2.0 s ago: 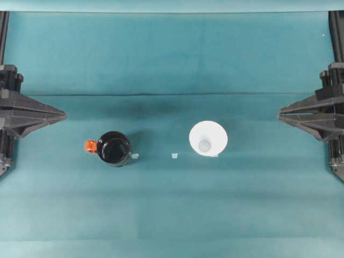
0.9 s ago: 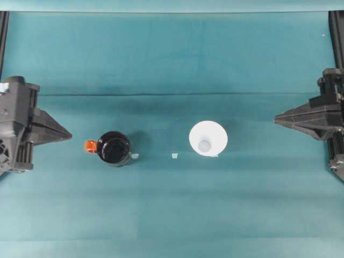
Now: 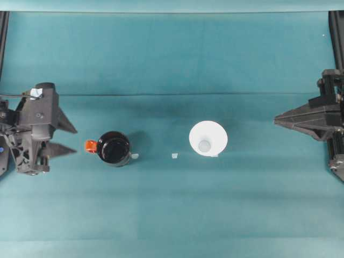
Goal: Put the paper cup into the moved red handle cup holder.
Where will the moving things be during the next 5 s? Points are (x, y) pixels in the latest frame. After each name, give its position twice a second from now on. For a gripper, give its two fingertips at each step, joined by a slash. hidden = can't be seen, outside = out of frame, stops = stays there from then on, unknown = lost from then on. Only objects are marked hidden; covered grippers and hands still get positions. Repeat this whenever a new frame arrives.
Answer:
black cup holder with red handle: (112, 149) (112, 149) (112, 149) (112, 149) (112, 148) (114, 147) (113, 140) (121, 132) (153, 133) (166, 139) (167, 144)
robot's left gripper: (82, 128)/(80, 155) (87, 126)/(87, 160) (100, 134)/(100, 166) (102, 136)/(102, 167) (102, 139)/(102, 163) (102, 147)/(102, 156) (102, 132)/(102, 142) (102, 128)/(102, 138) (150, 128)/(149, 139) (155, 137)/(154, 146) (157, 142)/(156, 151)

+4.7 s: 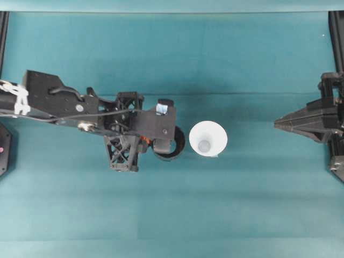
robot's left gripper: (155, 139)/(154, 148) (156, 144)/(155, 153) (157, 147)/(156, 156) (160, 145)/(159, 154) (160, 139)/(157, 160) (158, 134)/(155, 165) (133, 119)/(129, 154) (99, 115)/(94, 152) (95, 114)/(90, 151) (90, 114)/(85, 151) (89, 115)/(84, 152)
robot's right gripper: (278, 123)/(278, 123) (278, 123)/(278, 123) (278, 123)/(278, 123) (278, 123)/(278, 123) (278, 123)/(278, 123) (278, 123)/(278, 123) (280, 124)/(280, 124) (279, 119)/(279, 119) (271, 110)/(273, 102) (242, 128)/(255, 93) (211, 133)/(227, 100)

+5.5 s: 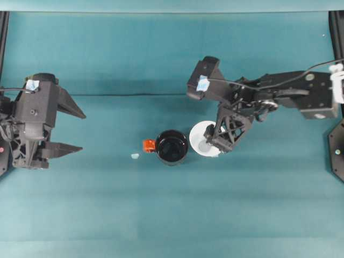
white paper cup: (208, 139) (208, 139) (210, 137) (211, 133) (200, 114) (179, 120) (168, 137) (170, 143) (171, 144) stops
robot's right gripper: (205, 142)/(220, 112) (207, 139)/(220, 115) (211, 129)/(211, 129) (214, 126)/(214, 126) (208, 104)/(208, 103) (177, 107)/(177, 106) (174, 129)/(174, 129) (173, 132)/(173, 132) (174, 133)/(174, 133) (173, 134)/(174, 132) (168, 144)/(178, 122)

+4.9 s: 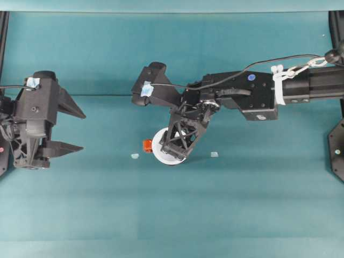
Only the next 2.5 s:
robot's right gripper: (168, 144)/(179, 123) (167, 144)/(178, 122) (168, 131)/(178, 106) (182, 133)/(188, 105) (193, 129)/(197, 100) (203, 126)/(207, 96)

